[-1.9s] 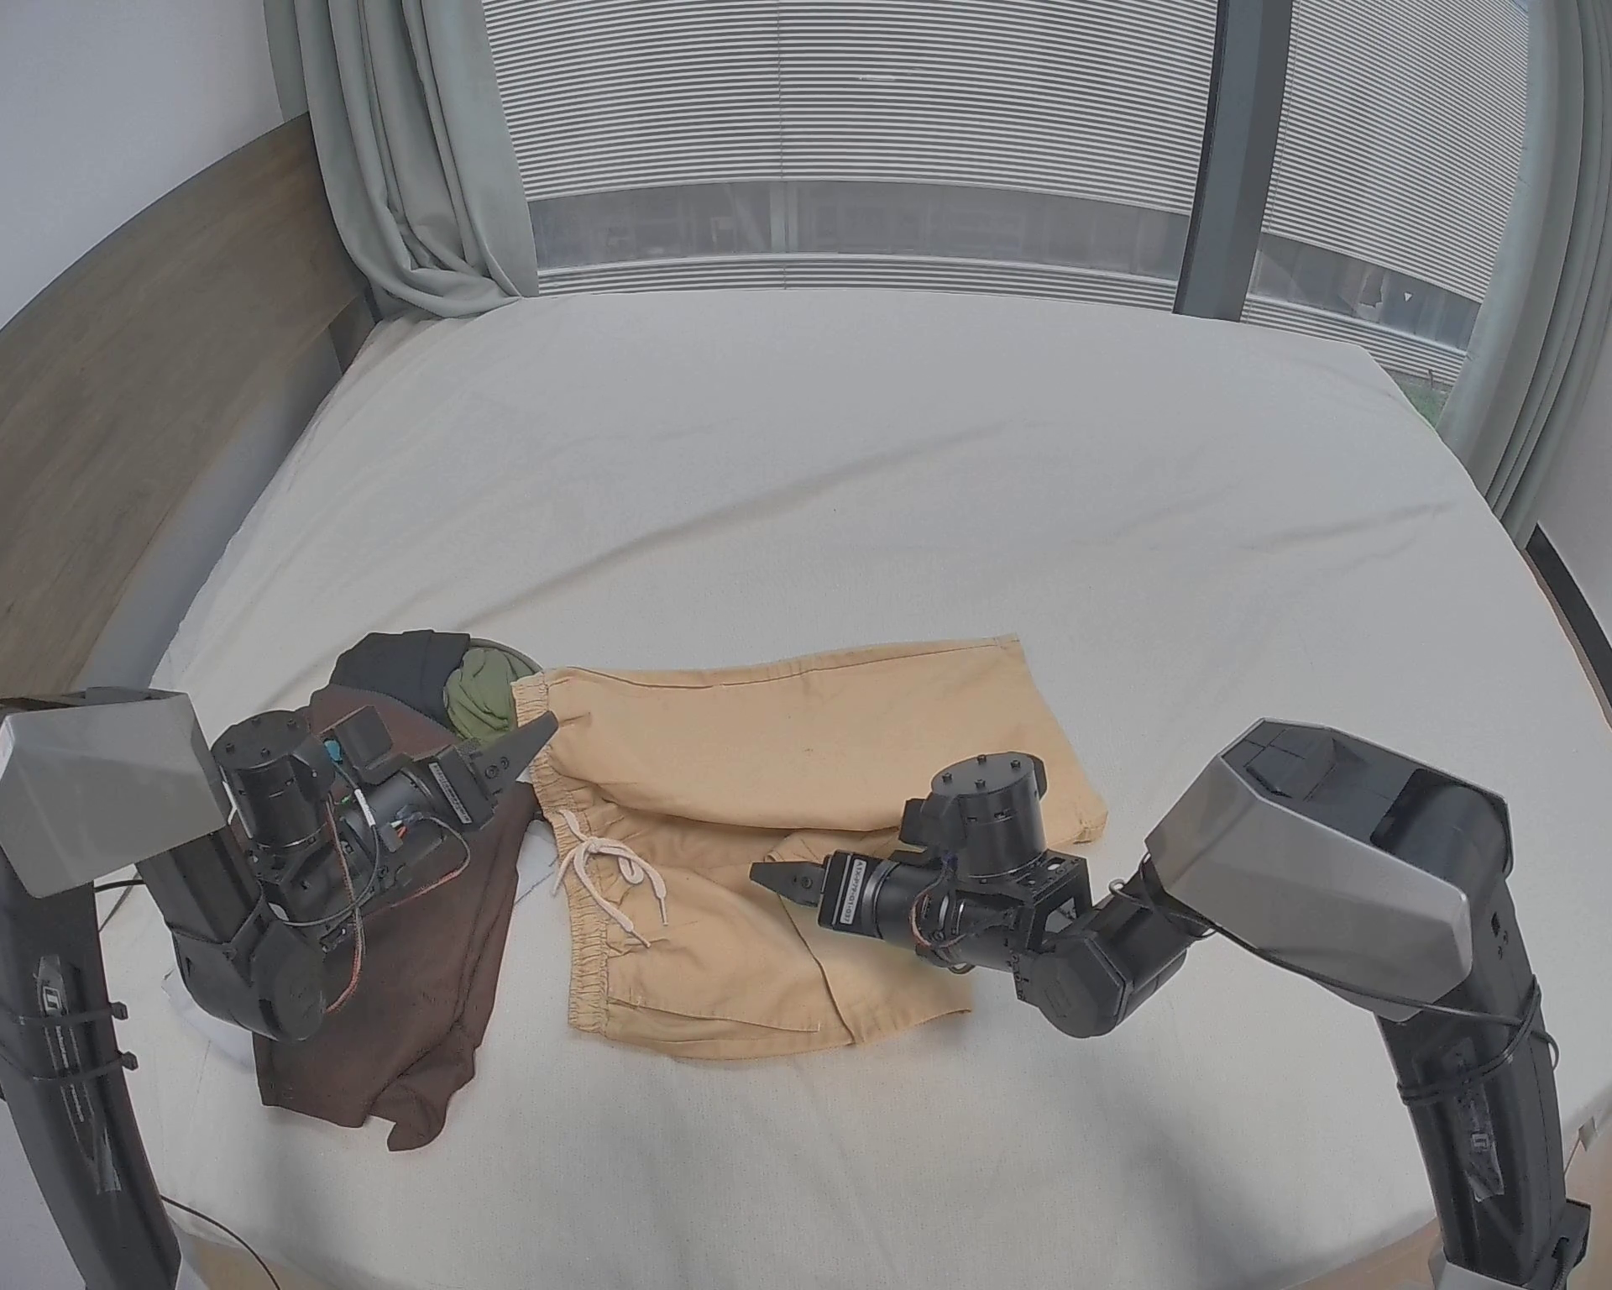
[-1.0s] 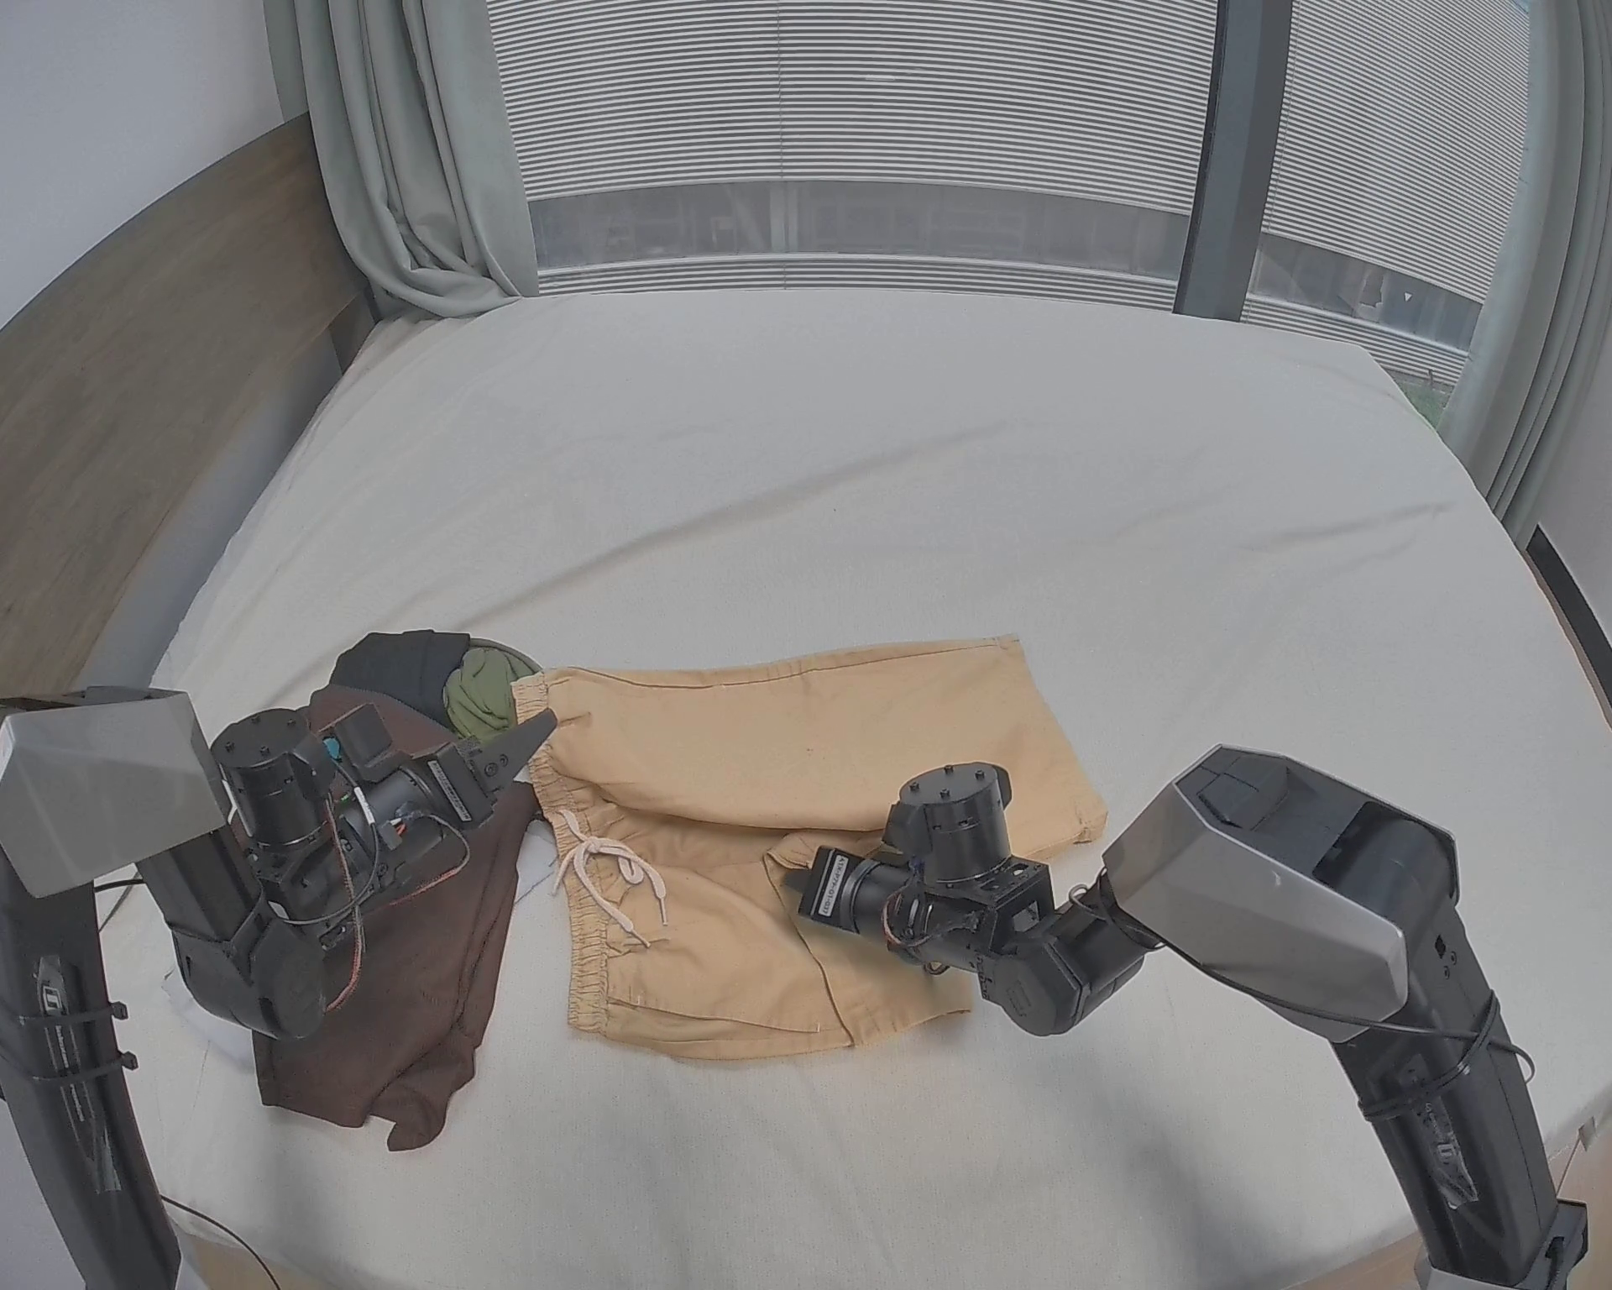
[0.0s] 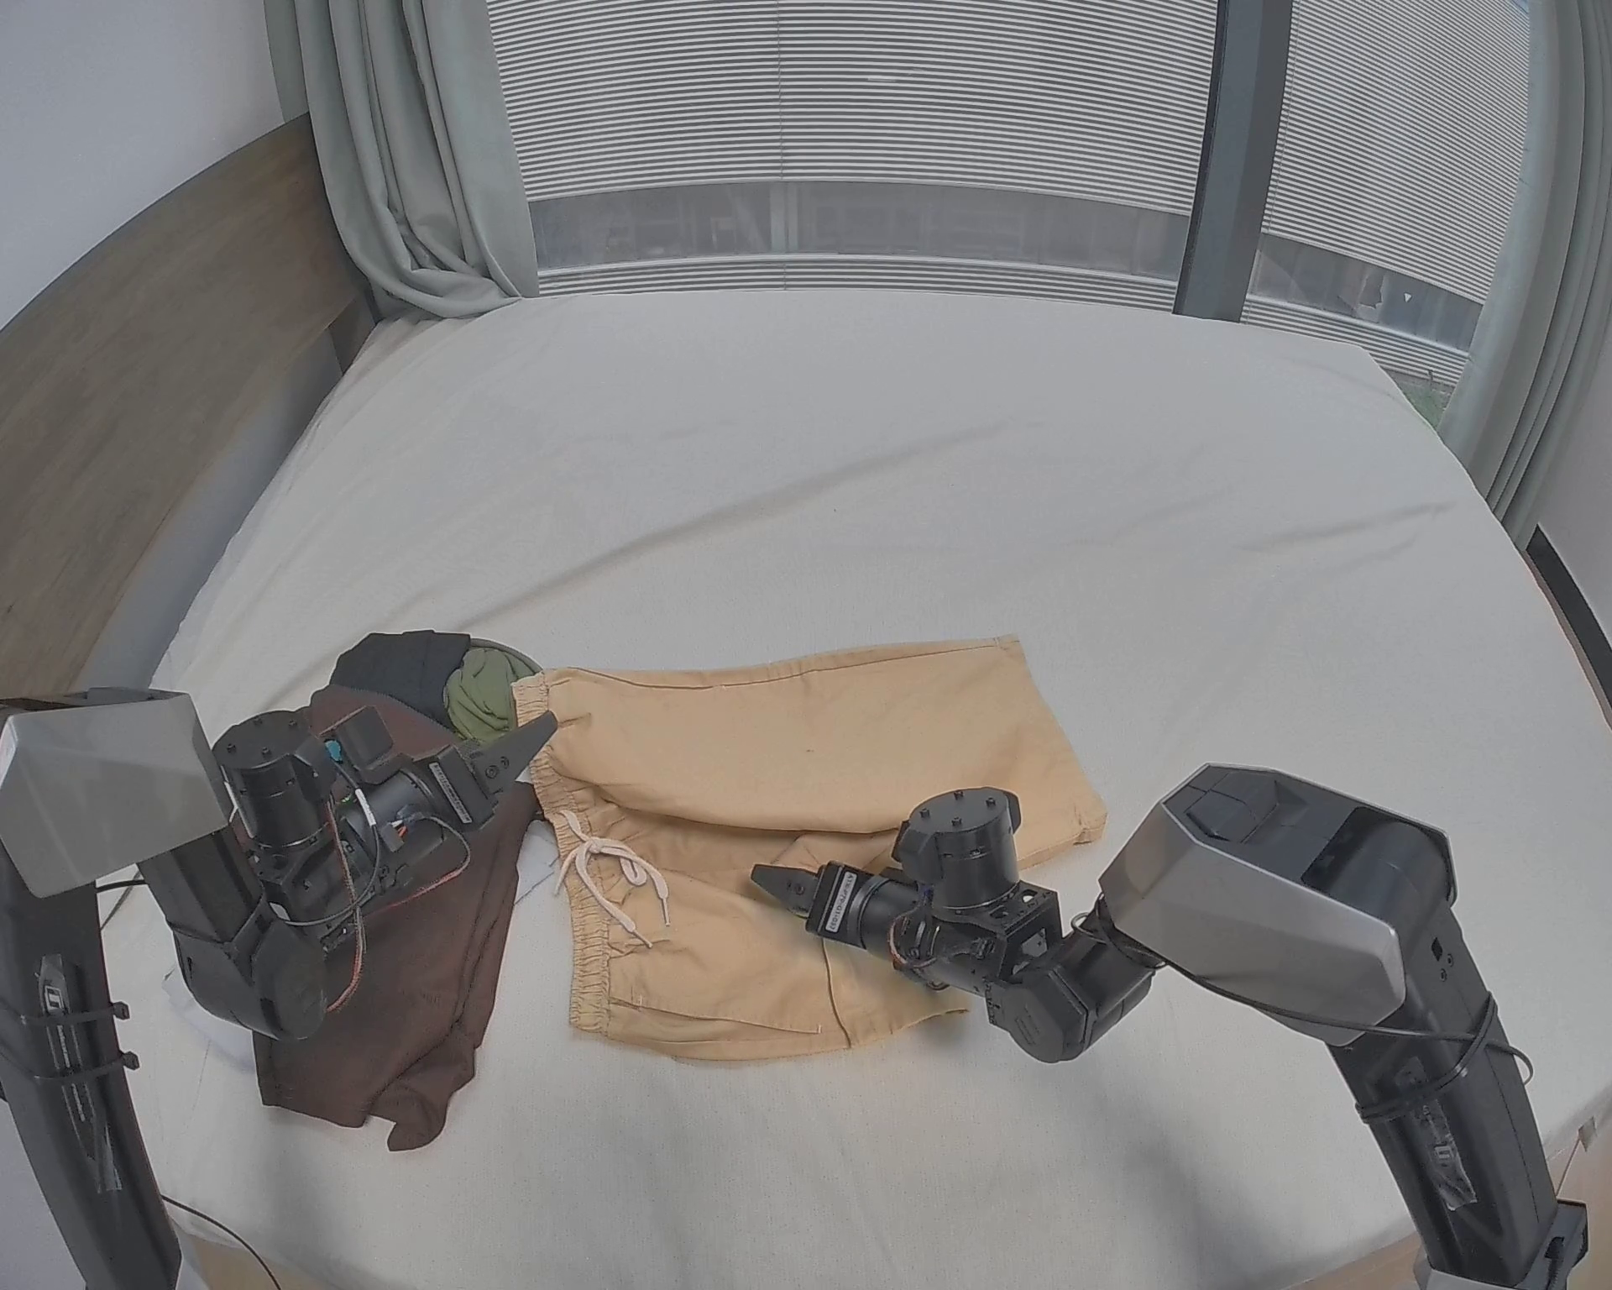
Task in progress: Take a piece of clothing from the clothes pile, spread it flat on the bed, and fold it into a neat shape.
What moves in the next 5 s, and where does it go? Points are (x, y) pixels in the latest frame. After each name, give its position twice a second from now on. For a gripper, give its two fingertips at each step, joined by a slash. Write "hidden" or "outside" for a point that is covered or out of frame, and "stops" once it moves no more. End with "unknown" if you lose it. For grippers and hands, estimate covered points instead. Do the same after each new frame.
tan drawstring shorts: (791, 836) (791, 836) (791, 836) (793, 836) (798, 839) (814, 841) (829, 849) stops
robot's left gripper: (476, 741)/(549, 719) (476, 742)/(549, 720) (478, 743)/(550, 721) (479, 743)/(552, 722) (480, 743)/(553, 722) (482, 744)/(556, 723) (484, 746)/(557, 725) (485, 750)/(558, 729) (499, 782)/(572, 764) (517, 876)/(588, 860) (544, 931)/(616, 916)
robot's right gripper: (768, 867)/(856, 894) (787, 828)/(863, 858) (829, 859)/(832, 861) (915, 868)/(919, 870) (1035, 848)/(1038, 849) (1115, 845)/(1118, 847) (1153, 825)/(1157, 827) (1135, 785)/(1209, 815) (1124, 810)/(1198, 841) (1106, 843)/(1175, 867) (1106, 836)/(1175, 859)

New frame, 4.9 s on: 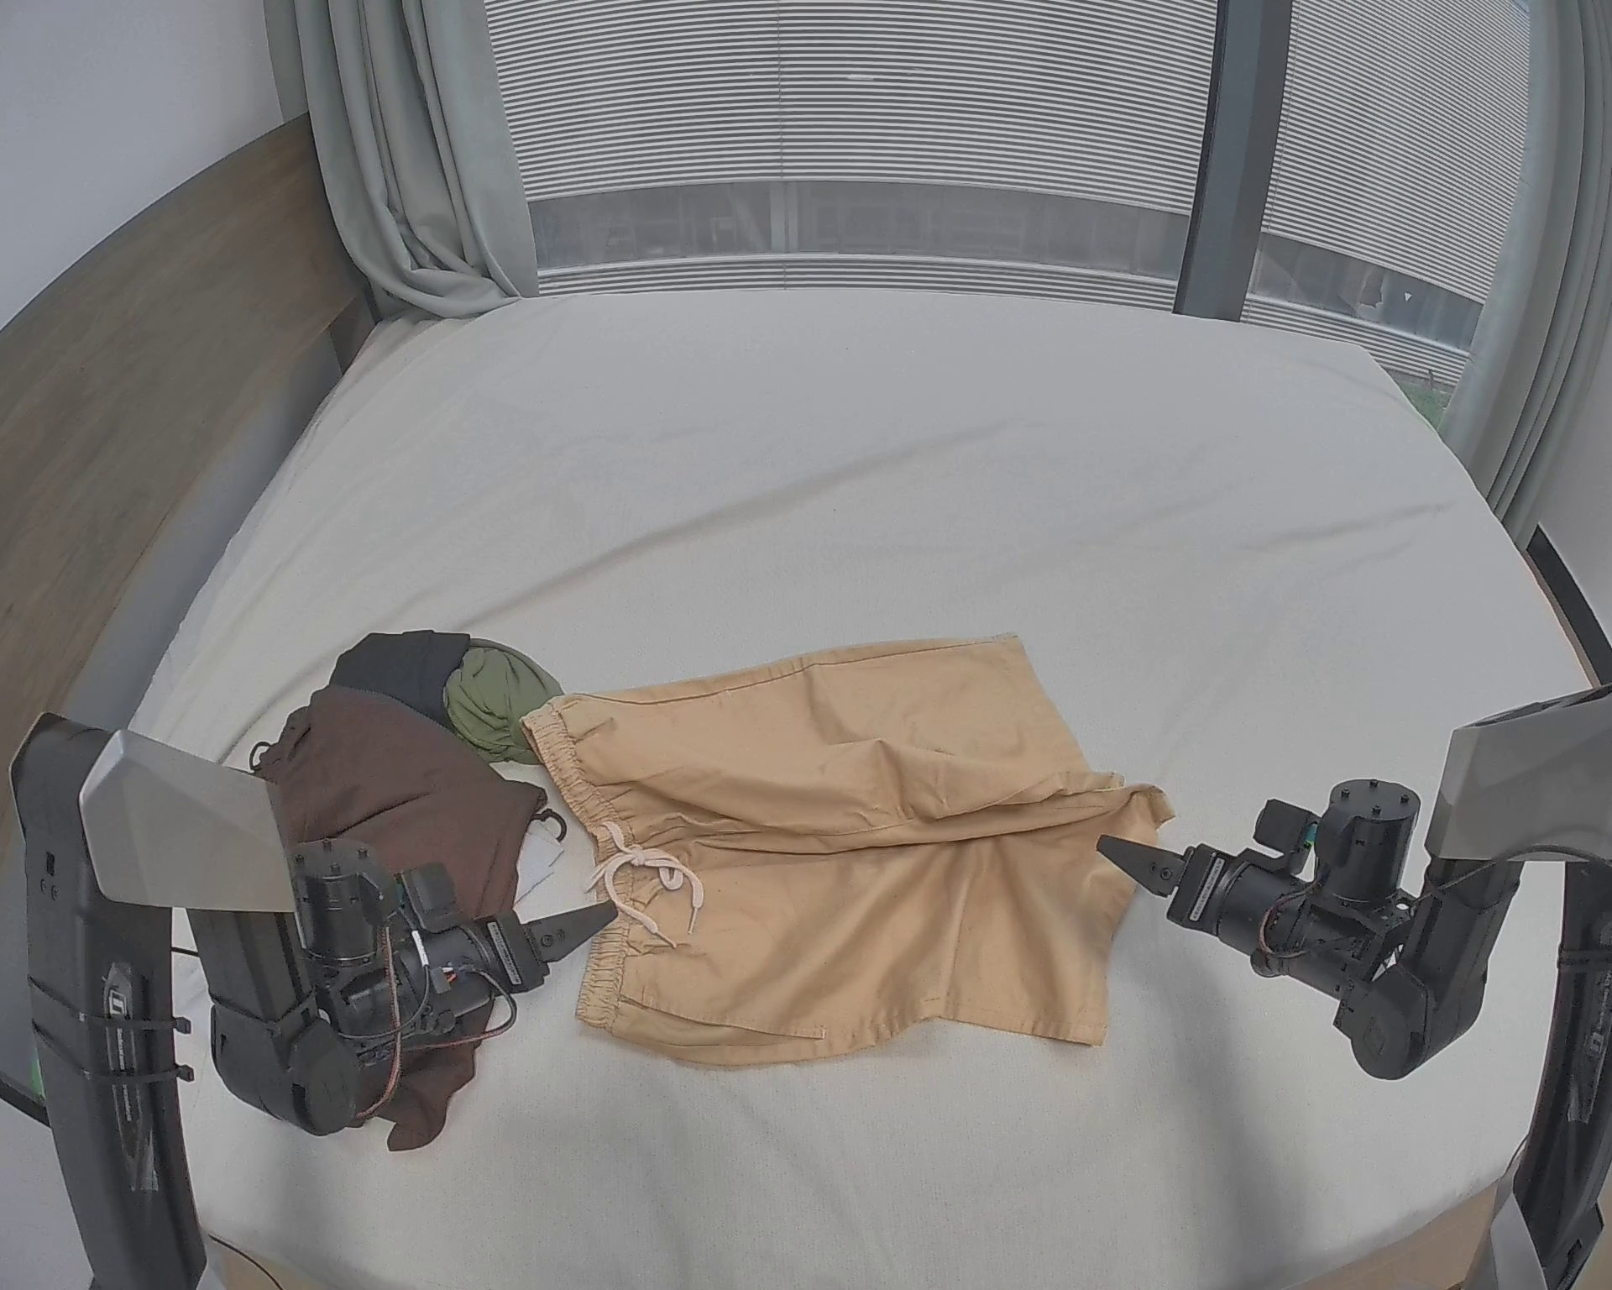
tan drawstring shorts: (834, 852) (834, 852) (835, 851) (835, 850) (836, 849) (836, 849) (838, 849) (847, 867) (848, 898) (846, 926) (846, 930)
robot's left gripper: (538, 922)/(610, 906) (565, 969)/(639, 955) (583, 989)/(658, 976) (619, 986)/(626, 984) (615, 981)/(621, 980) (615, 980)/(621, 979) (615, 979)/(621, 978) (604, 1003)/(611, 1002) (562, 1069)/(569, 1069) (548, 1097)/(555, 1098) (513, 1096)/(597, 1100)
robot's right gripper: (1106, 837)/(1175, 860) (1107, 833)/(1176, 857) (1107, 832)/(1176, 855) (1104, 855)/(1173, 877) (1067, 963)/(1141, 973) (1036, 1019)/(1111, 1027) (1069, 1020)/(1074, 1021) (1112, 1045)/(1117, 1045) (1139, 1093)/(1144, 1093) (1145, 1118)/(1151, 1118) (1116, 1107)/(1194, 1096)

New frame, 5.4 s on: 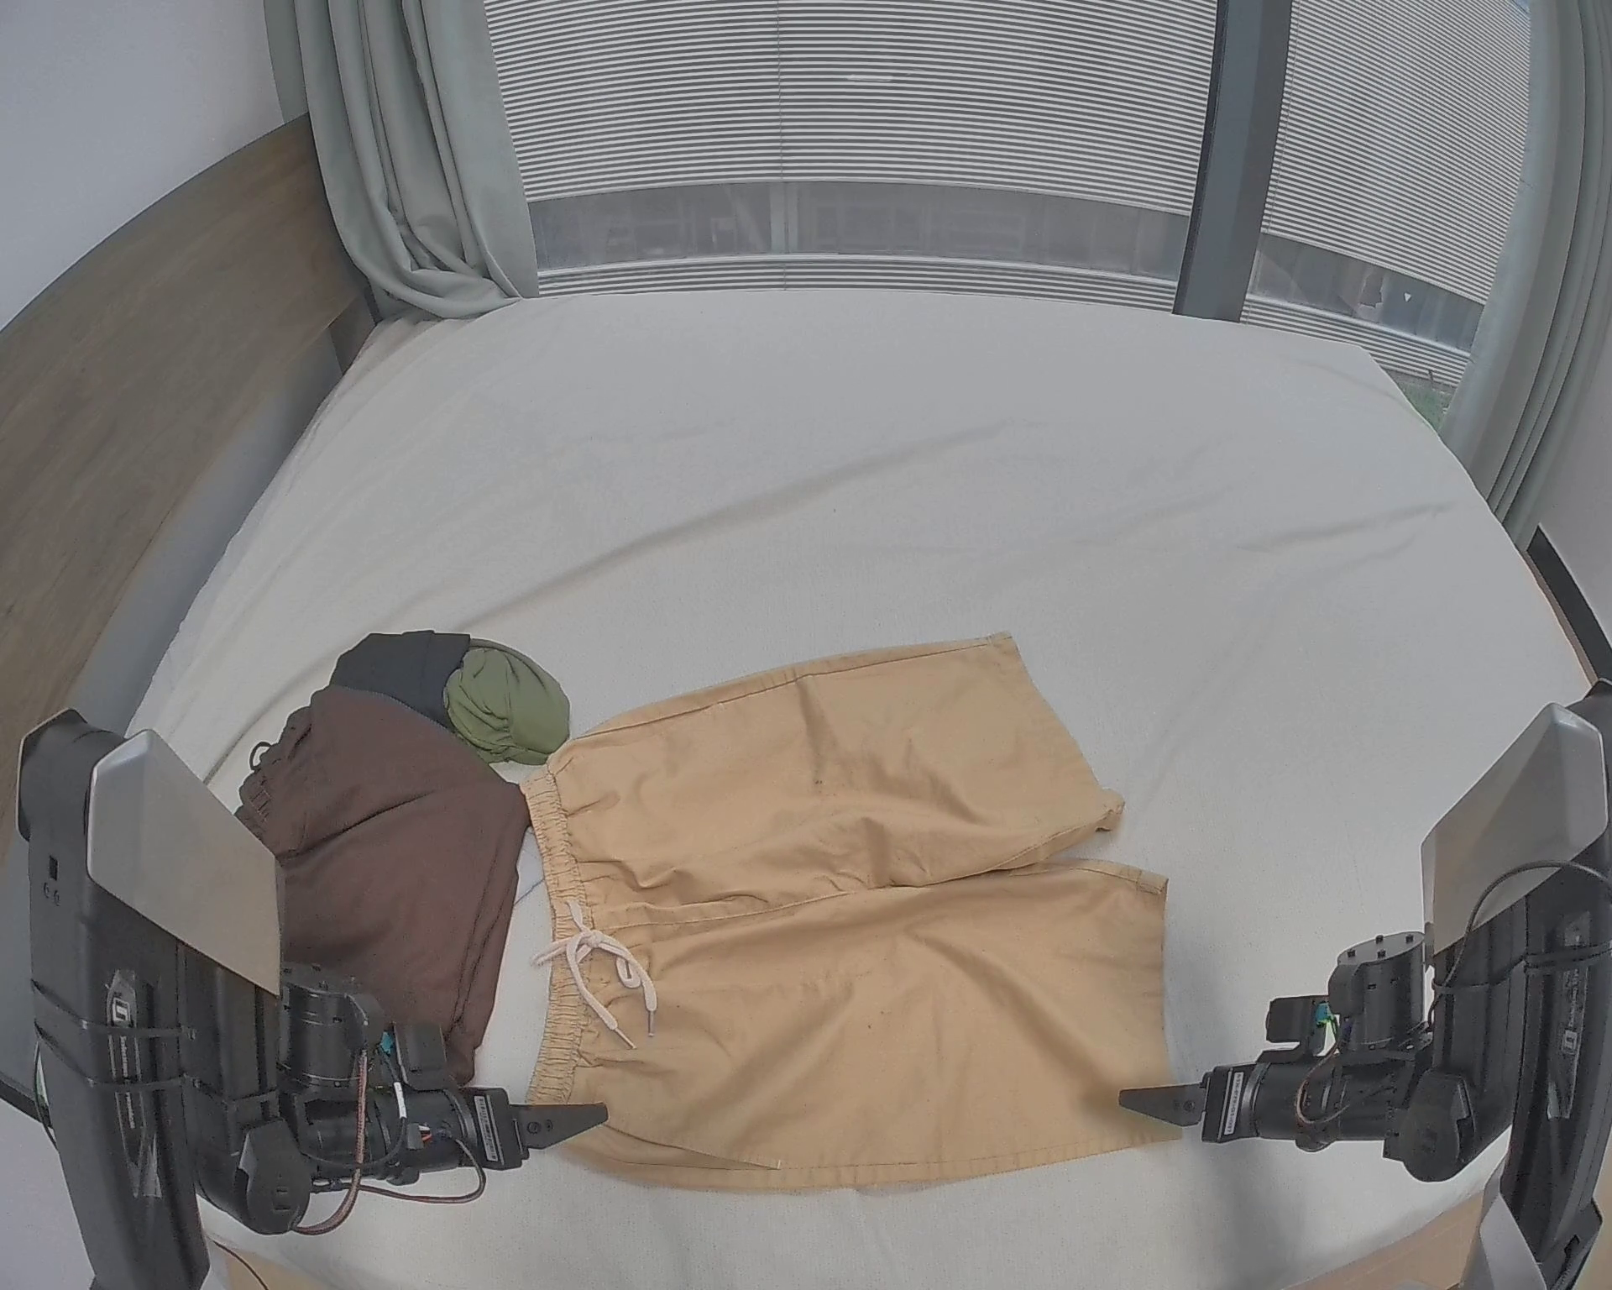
tan drawstring shorts: (846, 930) (846, 930) (846, 930) (846, 930) (846, 930) (845, 935) (844, 937) (839, 914) (834, 884) (831, 854) (831, 834)
robot's left gripper: (517, 1107)/(602, 1110) (526, 1105)/(608, 1108) (563, 1104)/(570, 1104) (562, 1105)/(569, 1105) (562, 1104)/(569, 1105) (545, 1118)/(552, 1118) (543, 1127)/(550, 1128) (542, 1065)/(548, 1065) (536, 990)/(542, 989) (532, 964)/(538, 962) (525, 941)/(530, 939)
robot's right gripper: (1126, 1091)/(1204, 1082) (1128, 1089)/(1206, 1080) (1122, 1100)/(1200, 1090) (1107, 1116)/(1187, 1104) (1141, 1113)/(1146, 1113) (1146, 1126)/(1150, 1126) (1136, 1135)/(1140, 1134) (1146, 1050)/(1149, 1049) (1169, 963)/(1172, 962) (1165, 891)/(1167, 890) (1162, 814)/(1165, 814)

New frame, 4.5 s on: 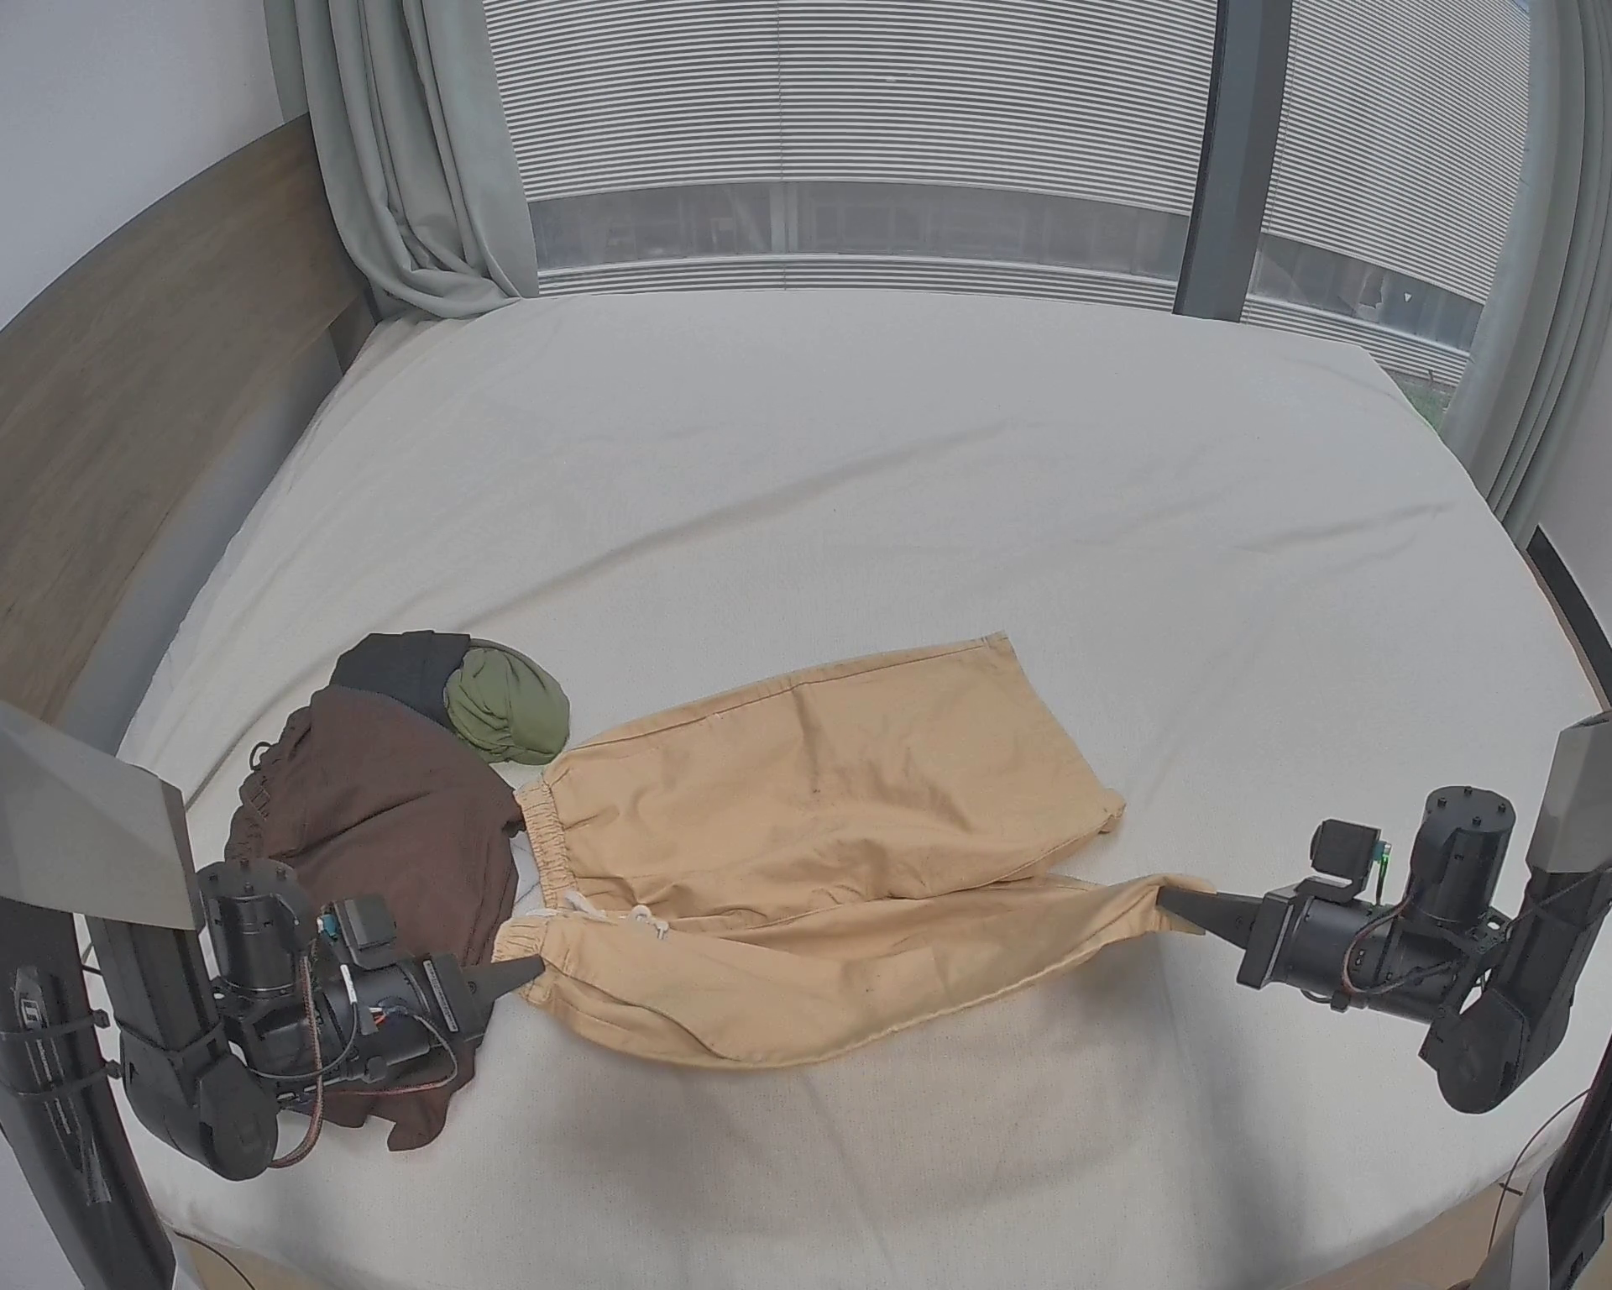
tan drawstring shorts: (831, 854) (831, 834) (831, 816) (841, 809) (848, 803) (842, 801) (837, 803) (832, 806) stops
robot's left gripper: (532, 964)/(538, 962) (525, 941)/(530, 939) (518, 915)/(523, 913) (513, 901)/(518, 898) (511, 874)/(516, 870) (508, 860)/(513, 856) (510, 851)/(515, 846) (504, 850)/(508, 846) (506, 855)/(510, 850) (480, 864)/(531, 813) (471, 855)/(528, 796)
robot's right gripper: (1165, 891)/(1167, 890) (1162, 814)/(1165, 814) (1154, 783)/(1157, 783) (1139, 710)/(1142, 711) (1112, 649)/(1115, 651) (1072, 633)/(1075, 634) (1049, 632)/(1052, 633) (1041, 639)/(1044, 640) (1041, 643)/(1044, 644) (1011, 613)/(1074, 636) (996, 658)/(1066, 679)

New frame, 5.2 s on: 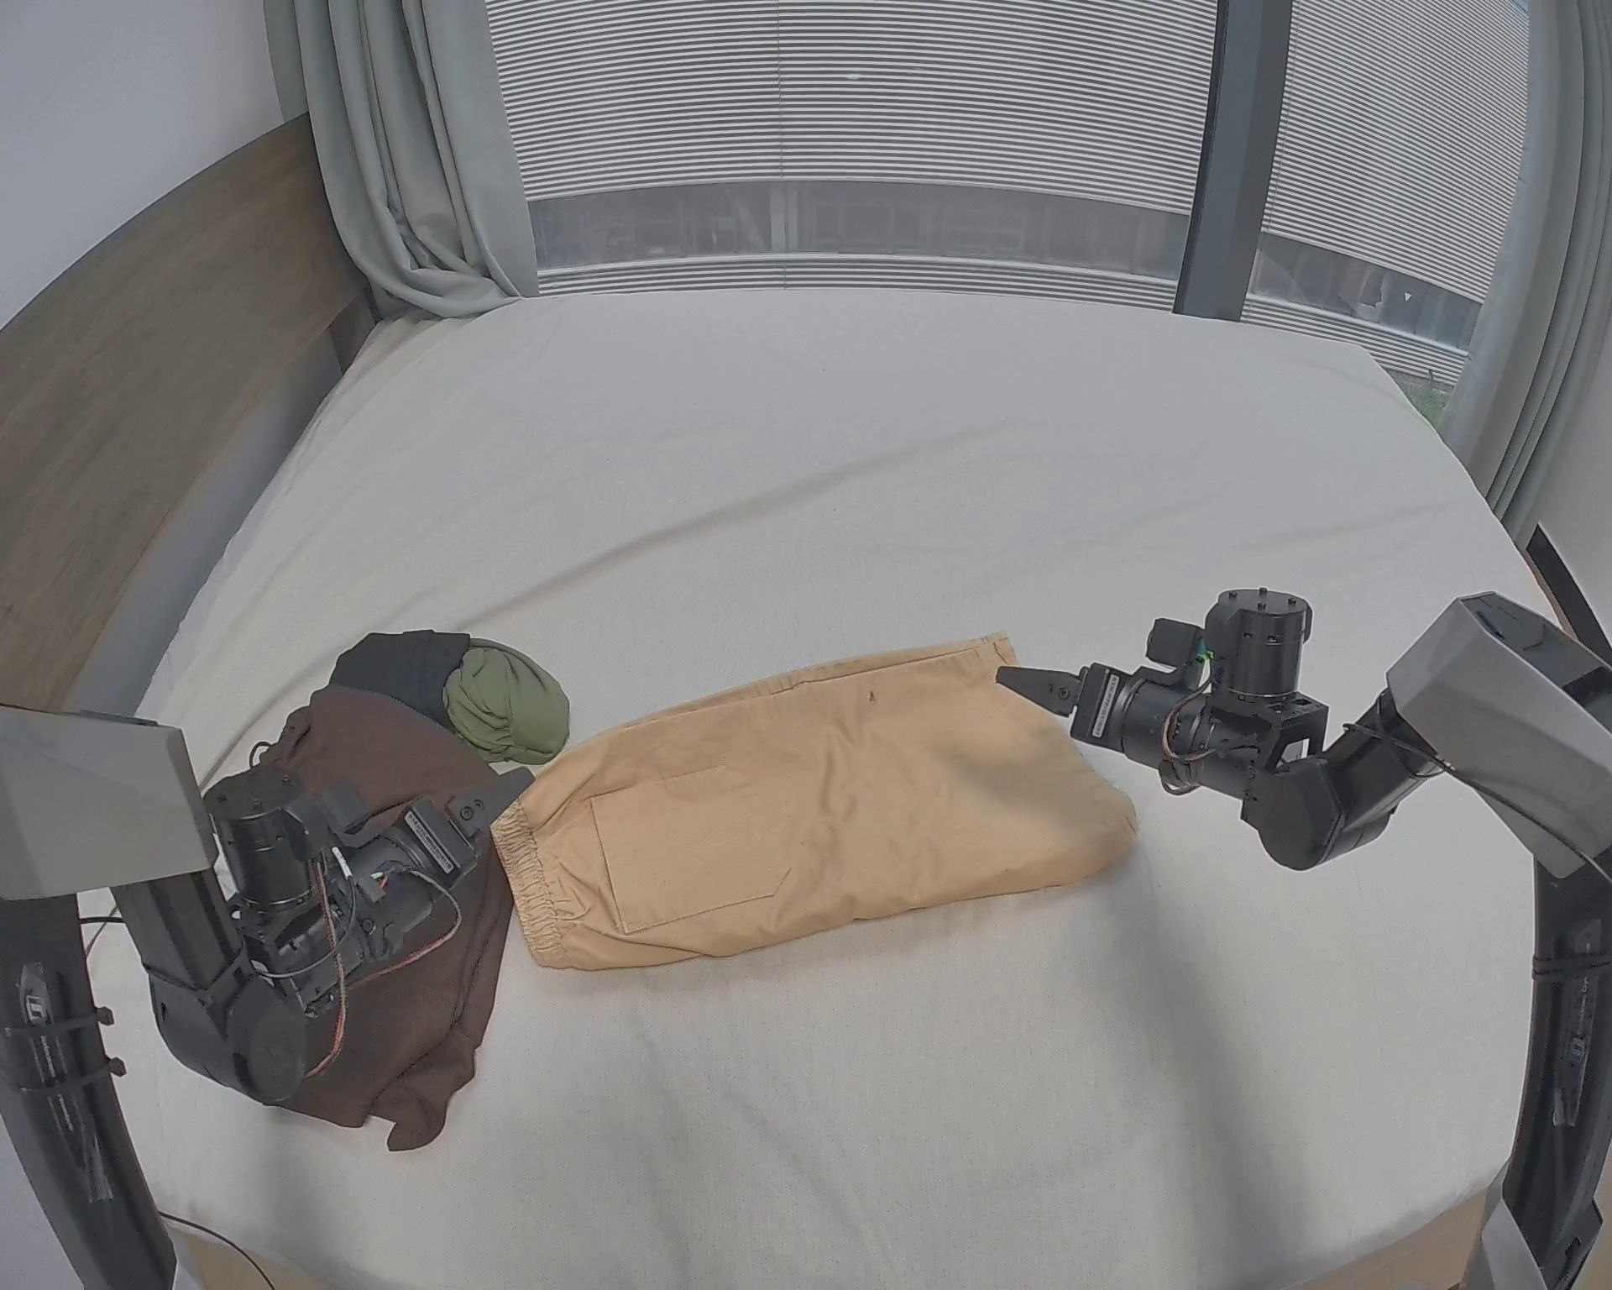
robot's left gripper: (469, 836)/(526, 777) (499, 796)/(569, 764) (462, 774)/(546, 763) (456, 776)/(535, 758) stops
robot's right gripper: (1004, 669)/(1076, 692) (1048, 696)/(1122, 720) (1081, 743)/(1152, 766) (1078, 816)/(1151, 836) (1024, 856)/(1098, 875) (958, 830)/(1030, 855) (942, 832)/(1012, 859) (933, 839)/(1003, 865) (934, 842)/(1001, 868) (961, 845)/(989, 855) (978, 849)/(982, 851)

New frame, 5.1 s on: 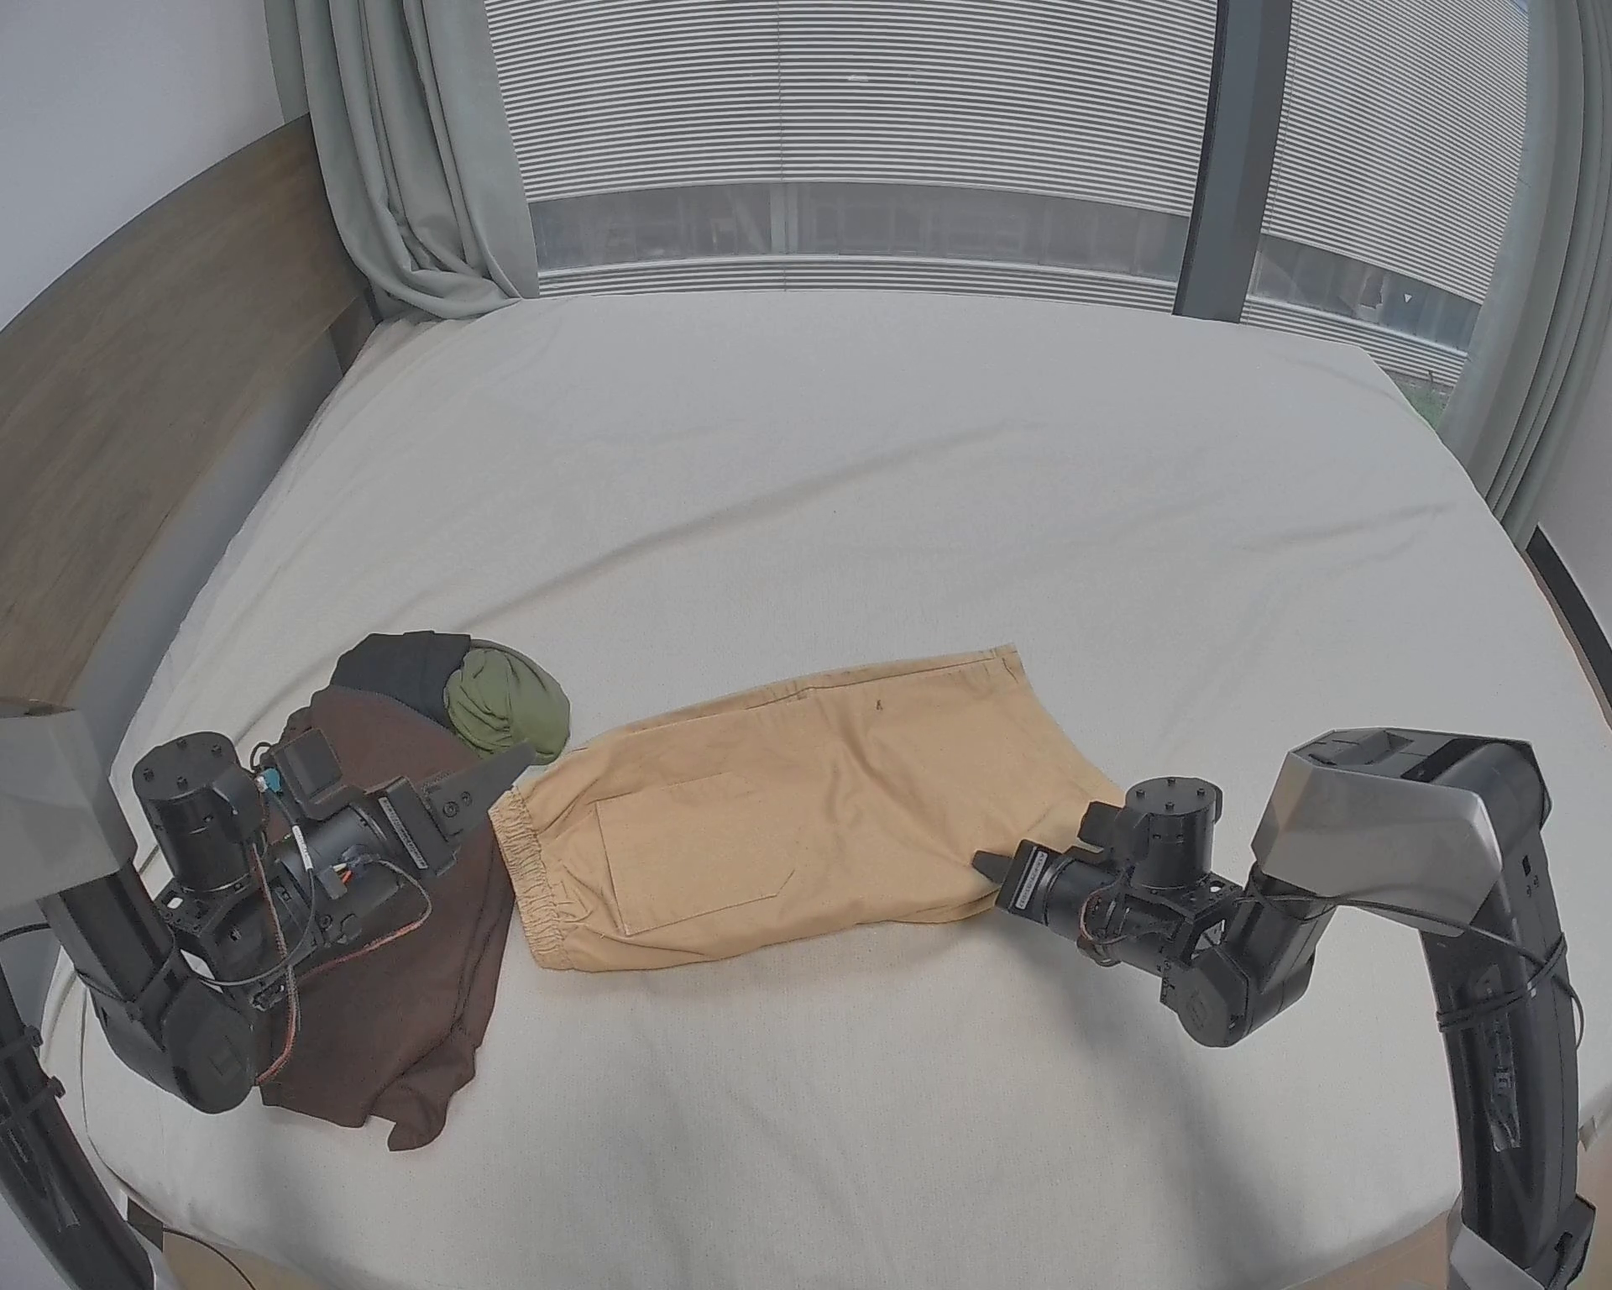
tan drawstring shorts: (831, 816) (859, 857) (902, 920) (925, 943) stops
robot's left gripper: (450, 773)/(525, 749) (441, 766)/(515, 739) (452, 775)/(522, 752) (457, 782)/(527, 762) (489, 820)/(552, 809) (516, 873)/(576, 871) (550, 939)/(614, 937) (573, 982)/(640, 987) (605, 1001)/(673, 1007) (643, 993)/(713, 998) (671, 986)/(744, 989)
robot's right gripper: (980, 852)/(985, 854) (1020, 902)/(1026, 903) (1081, 998)/(1087, 999) (1109, 1028)/(1115, 1028) (1097, 1051)/(1132, 1053) (1067, 1101)/(1155, 1094) (1023, 1051)/(1108, 1034) (1013, 1028)/(1098, 1012) stops

